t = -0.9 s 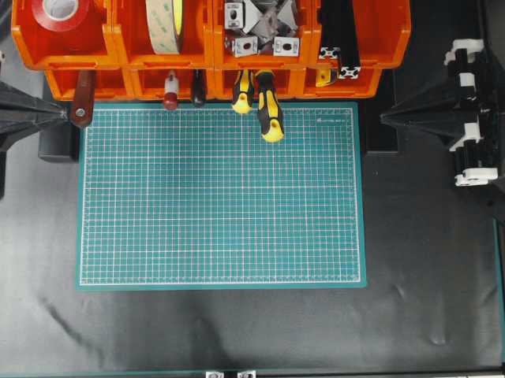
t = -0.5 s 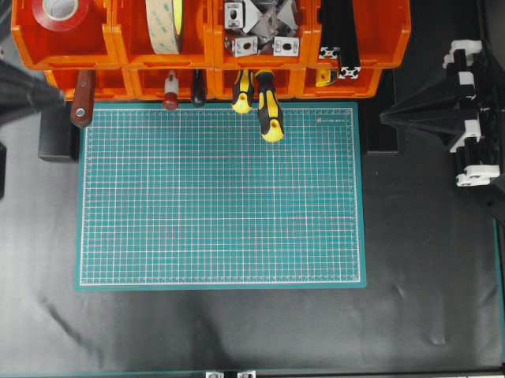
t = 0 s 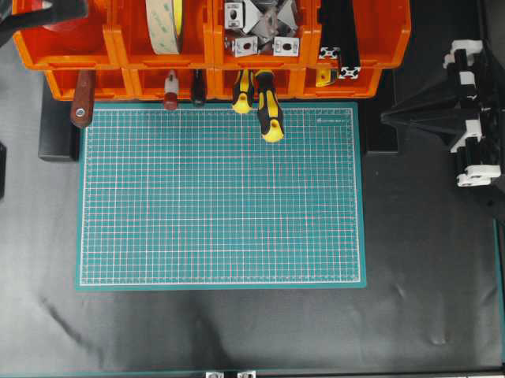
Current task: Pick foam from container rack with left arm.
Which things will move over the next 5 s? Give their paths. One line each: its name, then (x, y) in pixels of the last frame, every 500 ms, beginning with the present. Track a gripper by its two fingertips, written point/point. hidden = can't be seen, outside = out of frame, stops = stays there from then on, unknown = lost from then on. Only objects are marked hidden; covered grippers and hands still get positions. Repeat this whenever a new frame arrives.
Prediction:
roll of foam tape: (164, 14) (164, 14) (164, 14) (164, 14) (164, 14) (171, 11) (178, 88) (185, 165) (191, 203) (197, 214) (206, 235)
robot's left gripper: (82, 3)/(82, 3) (107, 9)/outside outside outside outside outside (192, 12)/(194, 14) (185, 218)/(182, 242) (189, 231)/(190, 252) (191, 215)/(191, 271) (187, 196)/(186, 259)
robot's right gripper: (386, 103)/(385, 93) (384, 109)/(382, 99) (385, 107)/(384, 97) (385, 107)/(384, 98) (386, 118)/(384, 108) (386, 121)/(384, 111) (387, 121)/(385, 111) (387, 120)/(386, 110) (391, 120)/(389, 111) stops

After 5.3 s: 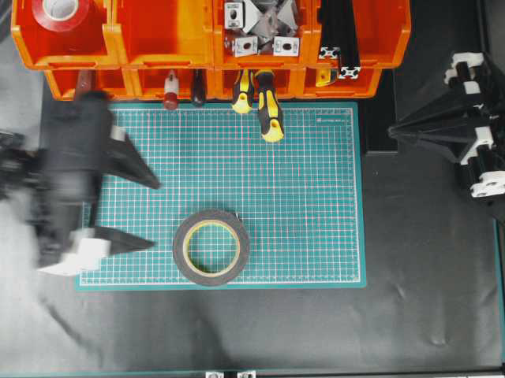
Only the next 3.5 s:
robot's left gripper: (162, 182)/(155, 250) (65, 146)/(38, 221) (25, 111)/(2, 183) (19, 103)/outside (19, 104)/outside (24, 107)/(3, 178) (30, 109)/(9, 179) (32, 110)/(10, 180)
robot's right gripper: (396, 117)/(394, 107) (404, 112)/(402, 102) (409, 113)/(407, 104) (415, 111)/(412, 101) (412, 114)/(409, 104) (410, 116)/(407, 107) (412, 115)/(409, 105) (417, 114)/(414, 104)

